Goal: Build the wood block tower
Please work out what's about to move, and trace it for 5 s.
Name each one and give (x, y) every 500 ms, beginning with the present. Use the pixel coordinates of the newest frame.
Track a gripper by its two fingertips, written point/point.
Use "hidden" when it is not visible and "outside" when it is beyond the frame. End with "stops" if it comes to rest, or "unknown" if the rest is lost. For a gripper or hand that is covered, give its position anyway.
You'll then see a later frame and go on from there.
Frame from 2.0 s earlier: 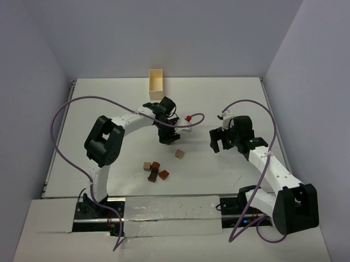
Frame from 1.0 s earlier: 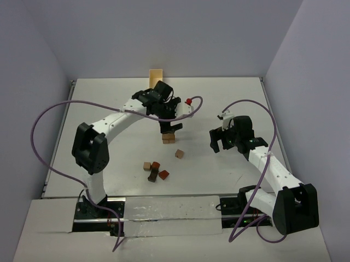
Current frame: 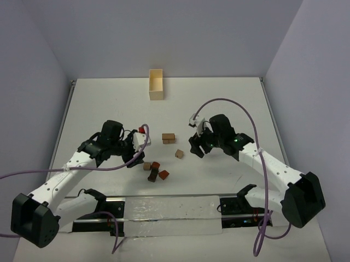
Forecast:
light wood cube: (147, 166) (147, 166) (147, 166) (148, 164) (153, 147) (160, 135) (164, 134) stops
robot's left gripper: (140, 147)/(144, 161) (145, 153)/(146, 166) (146, 158)/(145, 170) (147, 162)/(147, 169) (153, 145)/(152, 151) (161, 128)/(161, 133) (164, 132)/(164, 137) (164, 132)/(164, 137) (165, 132)/(165, 137) (165, 131)/(165, 137) (167, 128)/(167, 143)
robot's right gripper: (190, 151)/(198, 141) (182, 156)/(188, 147) (182, 155)/(187, 147) (183, 153)/(190, 145) (202, 135)/(211, 128) stops

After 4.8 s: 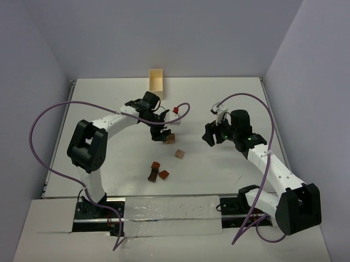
light wood cube: (179, 154) (179, 154) (179, 154) (179, 154) (179, 154) (180, 151) (180, 135) (180, 127) (176, 131) (174, 132) (173, 132)
robot's left gripper: (166, 128)/(166, 141) (155, 103)/(159, 121) (115, 105)/(129, 115) (116, 107)/(130, 115) (117, 107)/(131, 116) (118, 108)/(132, 117) (121, 110)/(134, 120) stops
robot's right gripper: (202, 137)/(212, 130) (199, 140)/(209, 132) (183, 159)/(190, 150) (179, 159)/(186, 150) (179, 157)/(184, 149) (181, 157)/(183, 151) (184, 128)/(185, 122) (181, 130)/(182, 124) (177, 133)/(177, 127) (175, 135)/(176, 130) (174, 135)/(174, 129)

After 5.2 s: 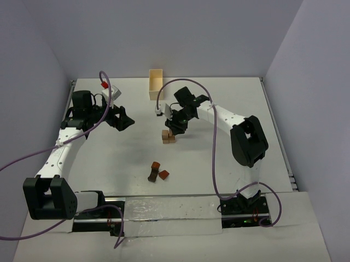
robot's left gripper: (123, 111)/(134, 121) (123, 111)/(134, 121) (123, 111)/(134, 121) (124, 112)/(135, 122) (124, 112)/(135, 122) (128, 120)/(137, 128) (116, 116)/(133, 122) (106, 115)/(123, 117) stops
robot's right gripper: (173, 134)/(174, 129) (172, 135)/(173, 129) (172, 136)/(173, 130) (172, 138)/(173, 128) (170, 139)/(172, 126) (177, 129)/(184, 118) (179, 124)/(197, 122) (165, 128)/(184, 126) (162, 134)/(180, 132) (160, 133)/(178, 131) (160, 137)/(178, 135)

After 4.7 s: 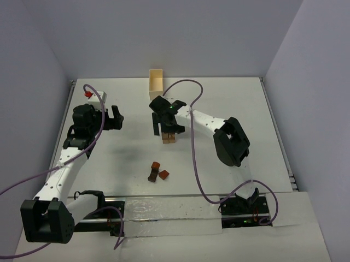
robot's right gripper: (160, 134)/(178, 132) (161, 138)/(178, 137) (160, 138)/(177, 138) (161, 140)/(178, 139) (162, 140)/(177, 139) (163, 140)/(176, 139) (163, 140)/(176, 139) (164, 140)/(176, 140) (165, 139)/(177, 139) (167, 137)/(180, 136) (165, 137)/(182, 136)

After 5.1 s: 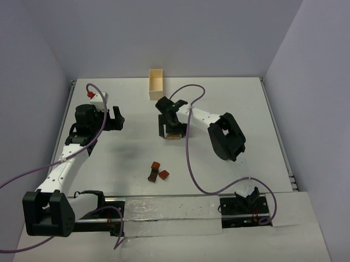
robot's left gripper: (106, 117)/(124, 119) (107, 117)/(124, 119) (106, 117)/(124, 118) (119, 118)/(133, 127) (125, 121)/(136, 132) stops
robot's right gripper: (165, 137)/(182, 137) (165, 134)/(182, 133) (163, 130)/(181, 127) (166, 118)/(180, 106) (174, 128)/(175, 112) (175, 136)/(173, 121) (172, 139)/(171, 124) (173, 144)/(172, 130) (173, 141)/(172, 131) stops

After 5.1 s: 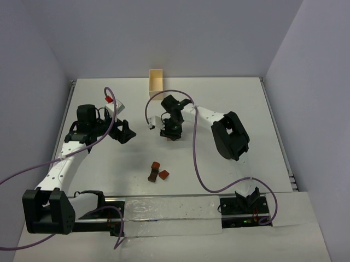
robot's right gripper: (173, 140)/(172, 134) (173, 143)/(172, 134) (173, 145)/(172, 132) (174, 144)/(172, 131) (170, 134)/(169, 118) (177, 118)/(186, 109) (184, 121)/(190, 120) (185, 130)/(190, 130) (183, 133)/(190, 132) (181, 135)/(188, 134) (179, 136)/(186, 135)

